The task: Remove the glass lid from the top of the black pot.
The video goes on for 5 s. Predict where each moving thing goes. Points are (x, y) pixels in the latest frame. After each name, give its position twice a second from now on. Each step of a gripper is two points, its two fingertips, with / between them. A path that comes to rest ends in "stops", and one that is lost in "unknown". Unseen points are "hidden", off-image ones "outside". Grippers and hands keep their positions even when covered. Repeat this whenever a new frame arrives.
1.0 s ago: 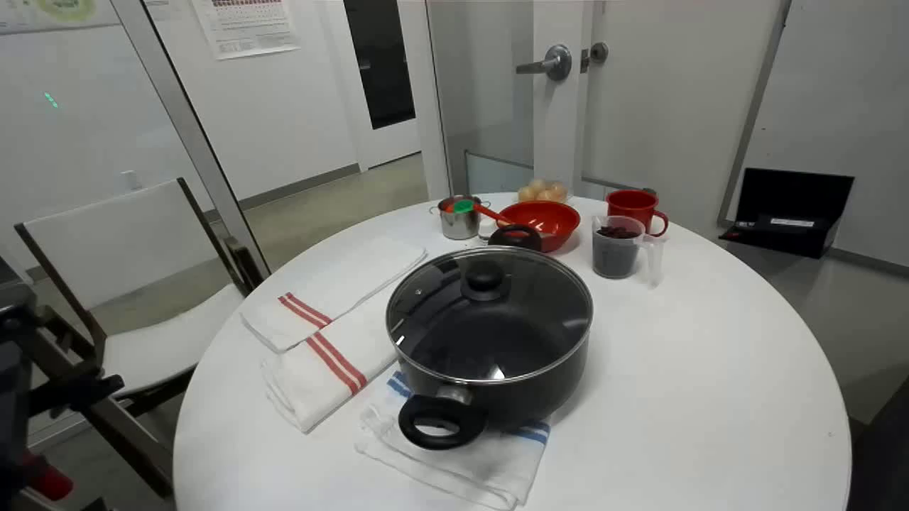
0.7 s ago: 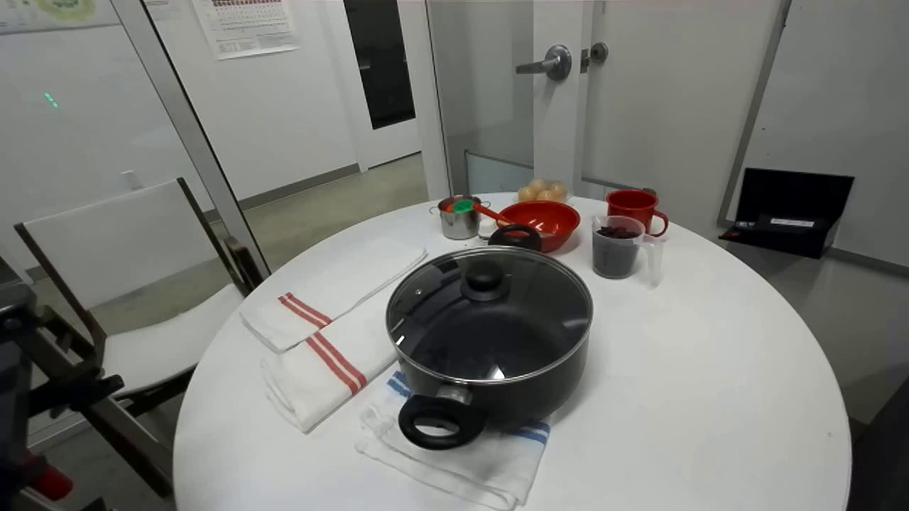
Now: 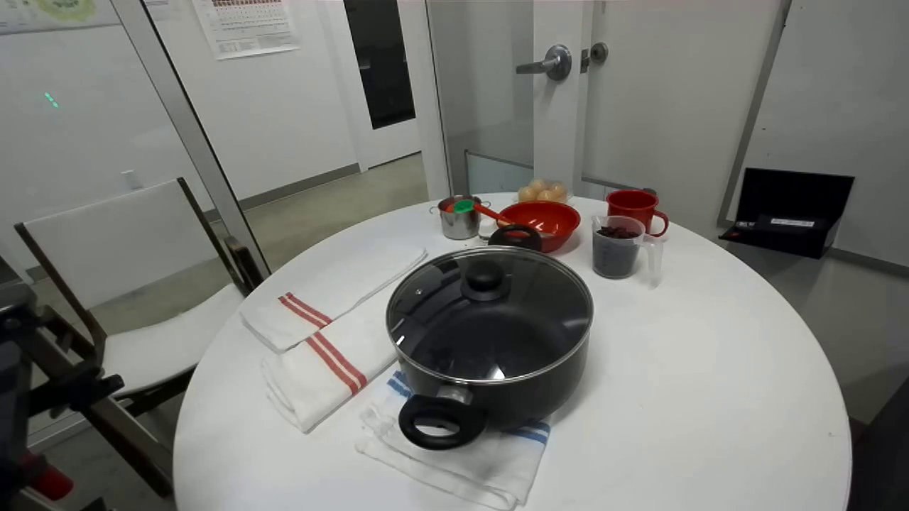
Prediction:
gripper: outside outside outside (386, 142)/(334, 123) (441, 216)/(387, 185) (477, 243)/(422, 213) (496, 268)/(443, 240) (501, 286)/(449, 259) (503, 294)/(452, 267) (500, 294)/(461, 273) (494, 292)/(468, 278)

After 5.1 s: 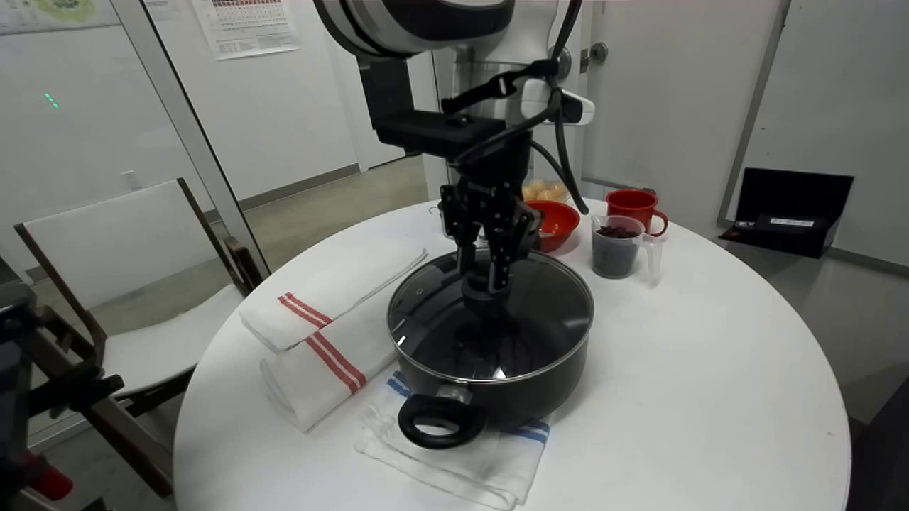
glass lid with black knob: (490, 312) (489, 290) (459, 241) (409, 202) (366, 192) (364, 217) (379, 249) (391, 269) (398, 280) stops
gripper: (494, 292)/(468, 278) (494, 275)/(467, 262) (464, 218)/(437, 208) (416, 177)/(391, 172) (373, 168)/(348, 166) (374, 199)/(350, 196) (389, 233)/(366, 229) (401, 259)/(380, 254) (405, 267)/(384, 262) (409, 268)/(379, 261) (416, 261)/(377, 252)

